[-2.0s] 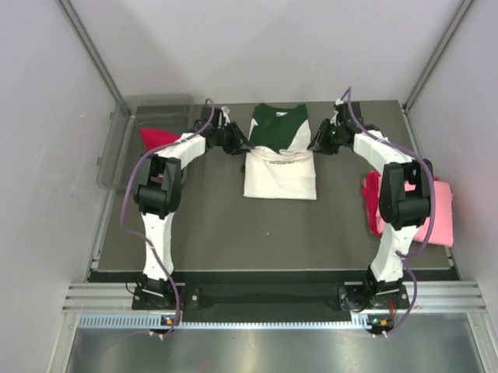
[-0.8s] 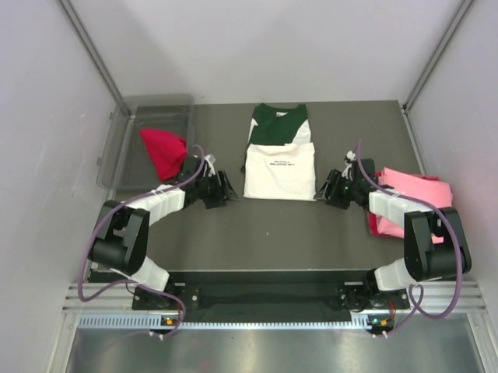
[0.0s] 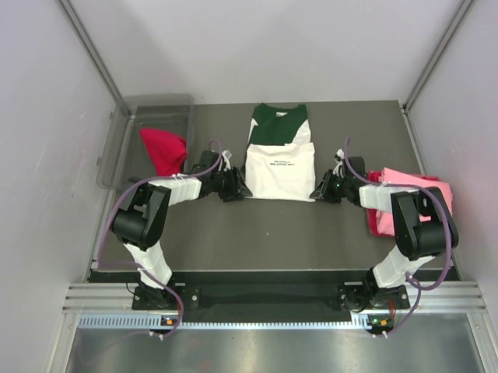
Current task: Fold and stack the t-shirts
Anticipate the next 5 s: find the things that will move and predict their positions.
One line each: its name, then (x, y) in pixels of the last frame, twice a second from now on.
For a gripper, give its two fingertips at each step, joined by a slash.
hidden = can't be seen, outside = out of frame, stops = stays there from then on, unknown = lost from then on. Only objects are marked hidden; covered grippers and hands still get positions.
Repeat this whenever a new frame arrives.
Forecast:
white and green t-shirt: (280, 153) (281, 155) (280, 166) (279, 190) (279, 190) (277, 181) (275, 170) stops
robot's left gripper: (243, 197)/(251, 194) (248, 194)/(249, 194) (249, 206)/(249, 206) (242, 231)/(242, 231) (242, 218)/(243, 218) (240, 167)/(240, 167) (239, 146)/(244, 142) (224, 157)/(243, 148) (226, 173)/(244, 165) (232, 176)/(249, 169) (237, 163)/(252, 157)
robot's right gripper: (311, 196)/(313, 197) (311, 196)/(312, 197) (312, 209)/(312, 209) (319, 233)/(319, 233) (325, 217)/(325, 217) (317, 172)/(317, 172) (301, 140)/(312, 144) (305, 152)/(321, 157) (305, 165)/(325, 171) (301, 168)/(319, 174) (298, 156)/(311, 161)

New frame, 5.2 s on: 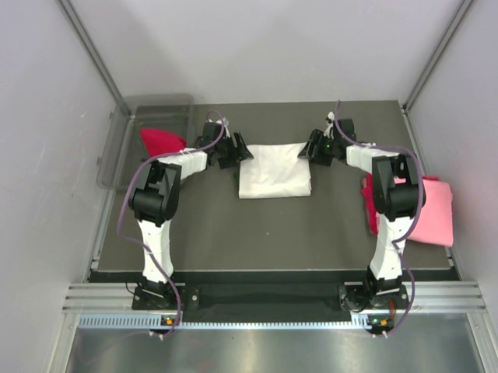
white and green t-shirt: (275, 171) (275, 171) (275, 172) (277, 178) (279, 171) (310, 182) (376, 209) (404, 218) (417, 216) (418, 205) (416, 206)
robot's left gripper: (238, 163)/(252, 157) (243, 163)/(254, 158) (251, 163)/(251, 163) (250, 170)/(250, 170) (254, 160)/(254, 160) (279, 172)/(279, 172) (349, 206)/(349, 206) (384, 207)/(384, 207) (398, 201)/(399, 201) (388, 182)/(391, 183) (341, 161)/(363, 166)
robot's right gripper: (298, 157)/(309, 161) (292, 159)/(300, 161) (297, 162)/(297, 162) (298, 164)/(298, 164) (307, 160)/(307, 160) (345, 165)/(345, 165) (414, 189)/(415, 190) (463, 213)/(463, 214) (476, 215)/(476, 216) (457, 193)/(461, 200) (459, 152)/(480, 177)

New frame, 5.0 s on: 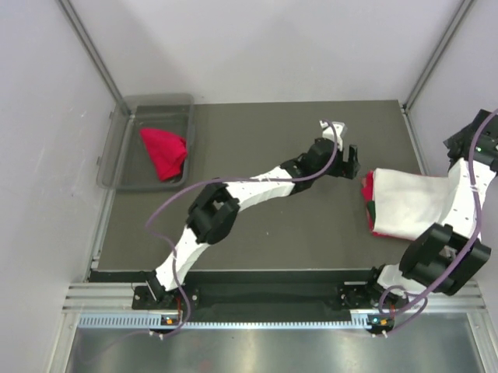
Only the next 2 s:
robot's left gripper: (336, 159)/(359, 164) (223, 156)/(249, 155) (189, 201)/(214, 197) (183, 207)/(207, 201) (182, 207)/(205, 200)
robot's right gripper: (459, 149)/(480, 174) (354, 138)/(382, 146) (312, 186)/(337, 184) (315, 195)/(340, 194) (315, 195)/(340, 194)

